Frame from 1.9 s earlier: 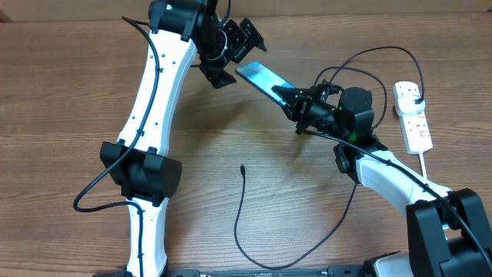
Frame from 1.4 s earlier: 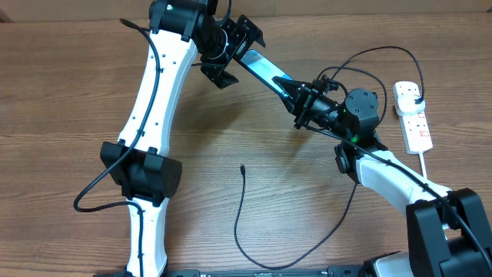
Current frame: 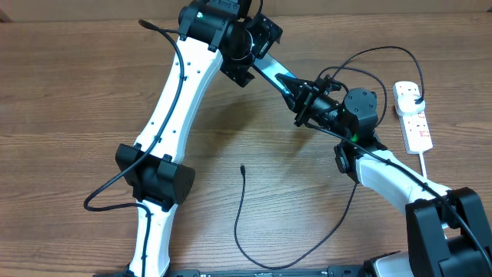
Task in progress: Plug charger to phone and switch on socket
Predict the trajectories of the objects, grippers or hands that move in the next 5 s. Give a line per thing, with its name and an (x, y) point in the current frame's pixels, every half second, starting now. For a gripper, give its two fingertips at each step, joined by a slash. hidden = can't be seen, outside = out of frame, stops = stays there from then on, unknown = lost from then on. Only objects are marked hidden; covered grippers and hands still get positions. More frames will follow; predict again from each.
blue-screen smartphone: (275, 74) (282, 67) (291, 63) (297, 62) stops
robot's left gripper: (253, 74)/(276, 40) (257, 68)/(284, 37) (266, 56)/(293, 26) (272, 61)/(298, 33) (279, 63)/(306, 36) (274, 63)/(300, 36) (282, 62)/(305, 35) (284, 62)/(303, 34) (291, 63)/(306, 39) (295, 55)/(300, 47) (297, 51)/(298, 50)
robot's right gripper: (277, 78)/(277, 78) (284, 73)/(284, 73) (296, 67)/(296, 67) (297, 66)/(297, 66) stops

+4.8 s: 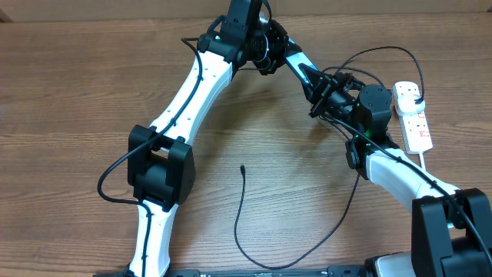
blue-screen smartphone: (300, 64) (299, 64) (262, 52) (227, 47) (206, 46) (205, 46) (200, 45) (197, 45) (194, 45) (192, 42) (191, 37)
black charger cable: (338, 142) (338, 142) (338, 142) (338, 142) (338, 142) (338, 142) (338, 142) (338, 142) (338, 142) (334, 139) (328, 134)
robot's left gripper: (297, 51)/(298, 50) (297, 51)/(297, 51) (266, 39)/(266, 39) (230, 31)/(230, 31) (214, 30)/(214, 30) (214, 30)/(214, 30) (202, 28)/(202, 28) (199, 29)/(199, 29) stops
robot's right gripper: (299, 69)/(299, 69) (301, 65)/(298, 71) (307, 54)/(291, 82) (292, 56)/(287, 76) (271, 77)/(293, 95) (246, 146)/(284, 144) (230, 175)/(265, 171) (235, 179)/(263, 176) (242, 176)/(254, 175) (247, 175)/(247, 175) (226, 156)/(227, 156)

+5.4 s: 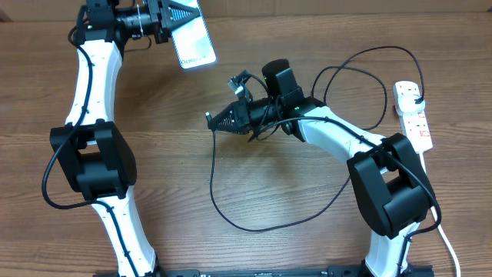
blue-screen smartphone: (191, 33) (185, 27) (193, 29) (199, 31) (200, 35) stops
black charger cable: (323, 130) (318, 120) (316, 118) stops
robot's left gripper: (196, 13)/(196, 12) (191, 3)/(191, 3) (207, 7)/(207, 7) (207, 9)/(207, 9) (207, 14)/(207, 14) (207, 16)/(207, 16) stops
robot's right gripper: (211, 125)/(211, 125) (207, 88)/(207, 88) (208, 81)/(208, 81) stops

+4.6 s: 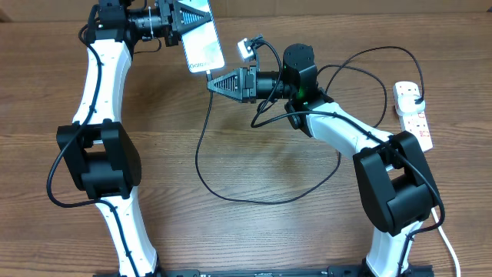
blue-screen smartphone: (201, 38) (201, 38) (202, 38) (200, 40) (189, 46) (194, 66) (254, 90) (253, 117) (251, 123) stops
black charger cable: (314, 118) (314, 118) (314, 118) (314, 119) (312, 120) (312, 125) (323, 132) (329, 138) stops
robot's left gripper: (209, 17)/(209, 17) (211, 18)/(211, 18) (213, 19)/(213, 19) (213, 20)/(213, 20) (190, 25)/(190, 25) (208, 54)/(208, 53) (264, 78)/(265, 78) (260, 106)/(260, 106) (254, 113)/(254, 113) (254, 115)/(255, 115) (253, 117)/(256, 115)
robot's right gripper: (210, 84)/(210, 84) (210, 84)/(210, 84) (209, 85)/(209, 85) (207, 81)/(211, 84) (236, 62)/(245, 77) (293, 80)/(316, 100) (315, 86)/(343, 105) (316, 93)/(345, 111) stops

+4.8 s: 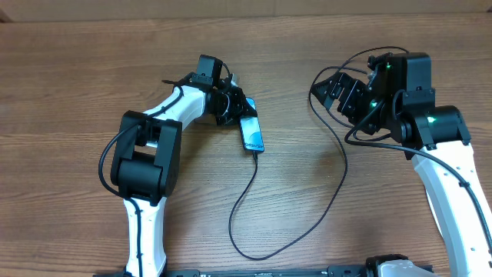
robot's left gripper: (253, 117)/(256, 114) (252, 118)/(255, 116) (250, 119)/(261, 111) (246, 119)/(268, 102) (242, 121)/(266, 104) (235, 123)/(260, 107) (189, 108)/(224, 99) (155, 85)/(199, 74) (154, 90)/(198, 79) stops
robot's right gripper: (316, 94)/(346, 111) (316, 95)/(346, 112) (316, 96)/(346, 113) (316, 96)/(346, 113) (316, 100)/(346, 117) (315, 102)/(346, 119) (323, 108)/(355, 125) (323, 109)/(356, 125) (398, 89)/(424, 114) (424, 73)/(453, 94) (416, 89)/(445, 110)

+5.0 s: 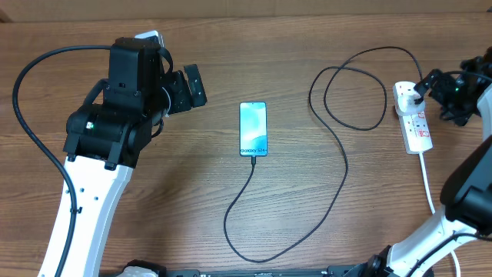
robot's right gripper: (416, 89)/(445, 110) (407, 90)/(434, 110) (400, 88)/(426, 105) (398, 91)/(425, 108) (397, 93)/(424, 110) (397, 97)/(423, 115) (395, 97)/(423, 113) (393, 99)/(421, 113) (392, 96)/(419, 111) (407, 89)/(428, 110) (435, 72)/(460, 97)

